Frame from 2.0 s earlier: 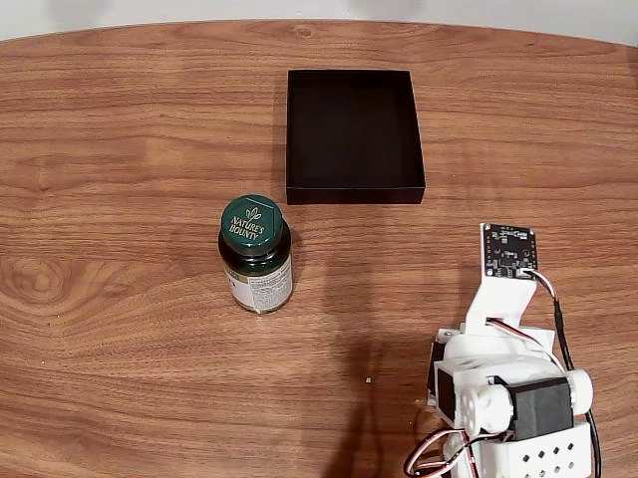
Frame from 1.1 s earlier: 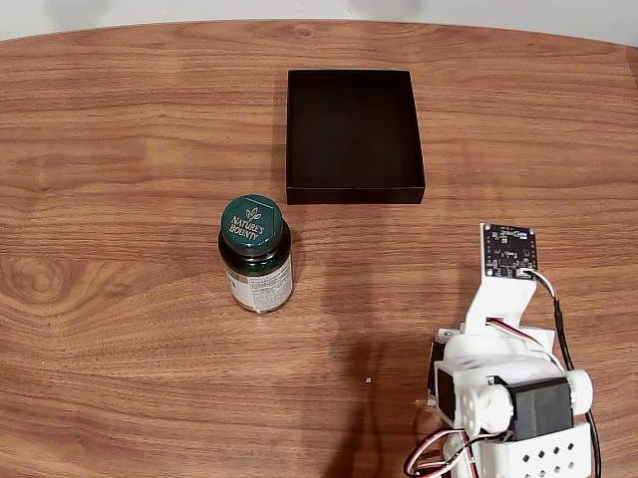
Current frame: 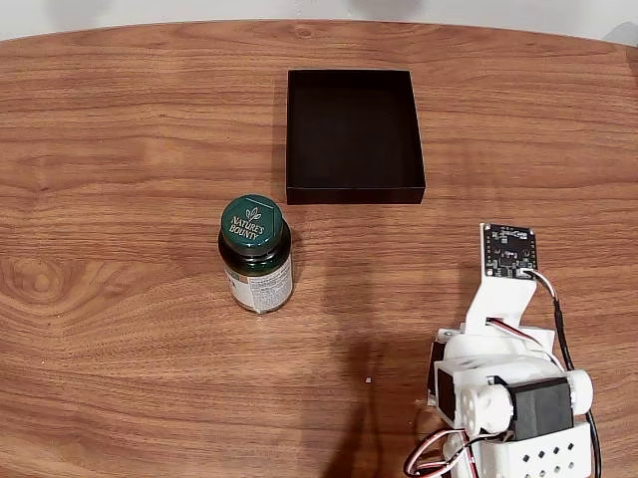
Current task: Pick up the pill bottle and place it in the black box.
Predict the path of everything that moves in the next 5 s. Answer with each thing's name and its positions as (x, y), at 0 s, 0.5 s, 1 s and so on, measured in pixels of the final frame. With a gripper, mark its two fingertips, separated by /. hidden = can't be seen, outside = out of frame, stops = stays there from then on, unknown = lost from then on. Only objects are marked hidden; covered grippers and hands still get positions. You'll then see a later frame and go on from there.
gripper: (466, 235)/(466, 235) (466, 235)/(466, 235) (466, 235)/(466, 235) (466, 235)/(466, 235) (455, 236)/(455, 236) (438, 180)/(434, 195) (323, 172)/(321, 203) (300, 155)/(301, 191) (307, 150)/(309, 191) (303, 158)/(306, 198) (283, 144)/(285, 180)

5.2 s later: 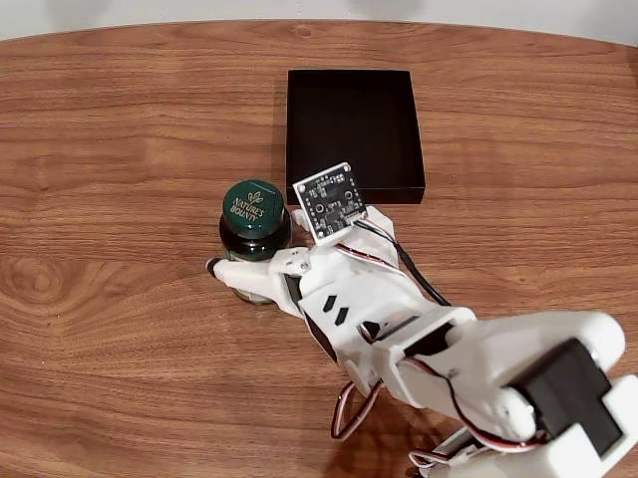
green pill bottle: (255, 243) (249, 238) (241, 235) (283, 189) (324, 142) (366, 96) (355, 98) (340, 102) (332, 104) stops
gripper: (277, 134)/(278, 169) (248, 141)/(251, 166) (241, 139)/(243, 163) (300, 90)/(301, 118) (371, 45)/(370, 68) (398, 26)/(397, 46) (388, 28)/(385, 47) (374, 41)/(368, 63) (366, 63)/(355, 100) (391, 61)/(374, 104) (415, 67)/(400, 116)

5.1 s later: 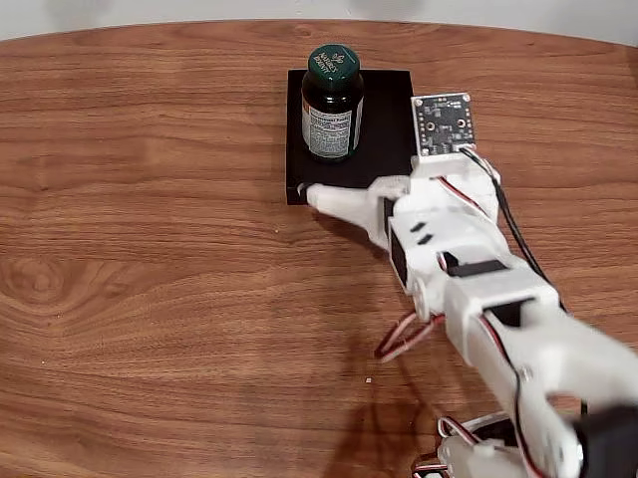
gripper: (416, 66)/(404, 117) (431, 111)/(425, 167) (442, 157)/(440, 210) (441, 210)/(451, 236) (446, 220)/(446, 220) (461, 233)/(461, 233) stops

